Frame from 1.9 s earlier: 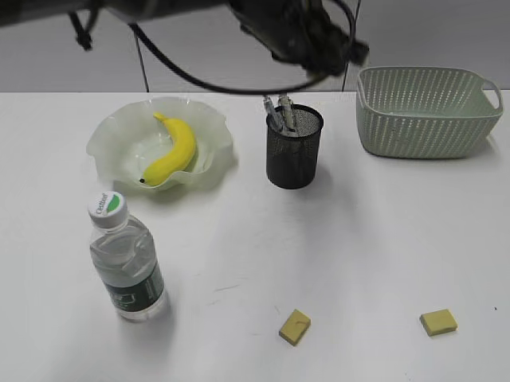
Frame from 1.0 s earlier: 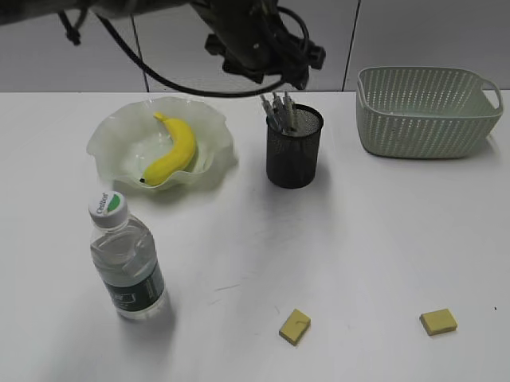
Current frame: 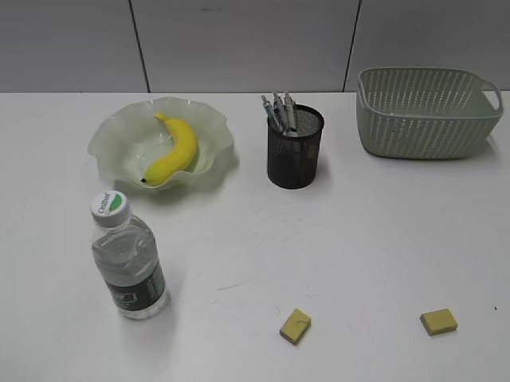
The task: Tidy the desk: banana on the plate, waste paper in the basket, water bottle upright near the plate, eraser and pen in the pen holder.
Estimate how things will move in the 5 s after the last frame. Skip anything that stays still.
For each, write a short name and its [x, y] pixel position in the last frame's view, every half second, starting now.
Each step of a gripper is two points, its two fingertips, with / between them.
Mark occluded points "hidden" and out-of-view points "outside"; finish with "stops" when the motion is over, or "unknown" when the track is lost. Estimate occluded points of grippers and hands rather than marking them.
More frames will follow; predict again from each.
yellow eraser: [438, 322] [438, 322] [438, 322] [438, 322] [433, 309] [365, 149] [309, 92] hidden hidden hidden hidden
robot's left gripper: outside outside outside outside outside outside outside outside outside outside [83, 74]/[98, 81]
robot's right gripper: outside outside outside [423, 311]/[467, 297] [421, 317]/[443, 310] [357, 137]/[378, 133] [303, 86]/[321, 83] [304, 99]/[334, 93] [456, 170]/[494, 154] outside outside

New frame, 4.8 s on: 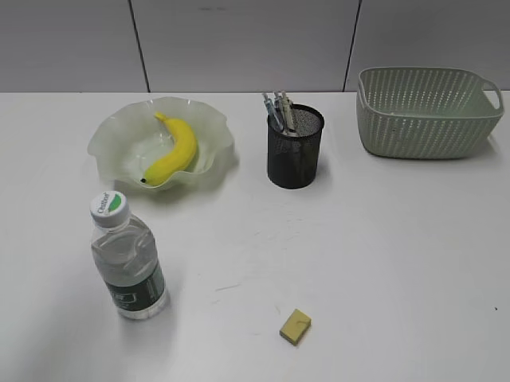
robot's left gripper: outside [304, 241]/[326, 266] [293, 321]/[318, 349] [297, 323]/[299, 326] [305, 296]/[330, 323] [301, 311]/[312, 323] [292, 61]/[304, 67] [294, 82]/[318, 94] [264, 35]/[284, 44] outside outside

